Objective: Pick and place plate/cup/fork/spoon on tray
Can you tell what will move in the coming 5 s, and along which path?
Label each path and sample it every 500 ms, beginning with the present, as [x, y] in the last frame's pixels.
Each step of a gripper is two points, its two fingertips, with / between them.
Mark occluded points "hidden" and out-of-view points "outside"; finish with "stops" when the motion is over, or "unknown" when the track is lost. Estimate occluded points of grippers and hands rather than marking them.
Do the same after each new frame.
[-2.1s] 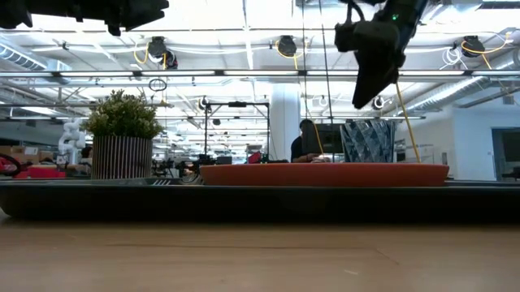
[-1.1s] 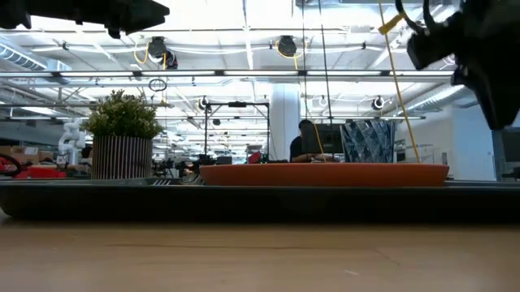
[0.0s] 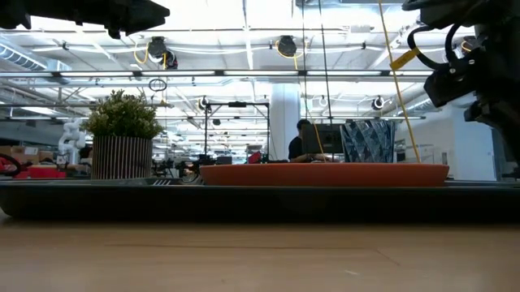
robot's right gripper: outside [518, 171]/[507, 171] outside outside outside outside/[510, 197] [518, 197]/[500, 196] outside [460, 151]/[449, 154] [457, 168]/[447, 170] [447, 183]/[437, 184]

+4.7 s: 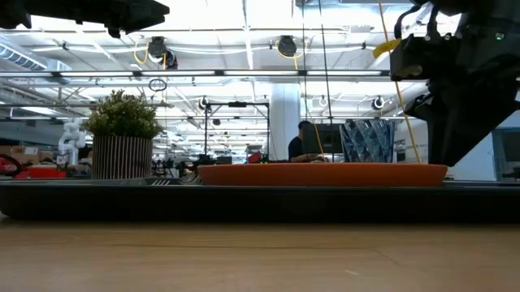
orange plate: [323, 176] [323, 176] [320, 176] [303, 176] stops
robot's left gripper: [166, 17]/[170, 10] [166, 17]/[170, 10] [166, 17]/[170, 10] [166, 17]/[170, 10] [166, 17]/[170, 10] outside outside [168, 10]/[167, 9] [160, 15]/[159, 14] [146, 55]/[146, 54] [141, 86]/[141, 85]
robot's right gripper: [444, 165]/[435, 166] [454, 189]/[443, 190] [440, 183]/[430, 185] [434, 181]/[424, 182] [453, 151]/[443, 154] [406, 67]/[405, 68] [364, 32]/[364, 32] [362, 33]/[362, 33] [388, 54]/[388, 54] [405, 102]/[405, 102] [403, 111]/[403, 111]

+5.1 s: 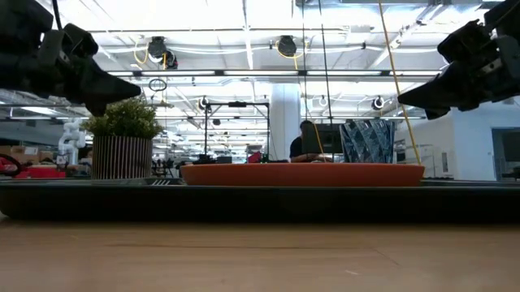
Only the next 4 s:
robot's left gripper: [141, 90]/[140, 89] [142, 75]/[142, 74] stops
robot's right gripper: [403, 113]/[403, 113] [402, 108]/[402, 108] [403, 104]/[403, 104] [408, 96]/[408, 96] stops

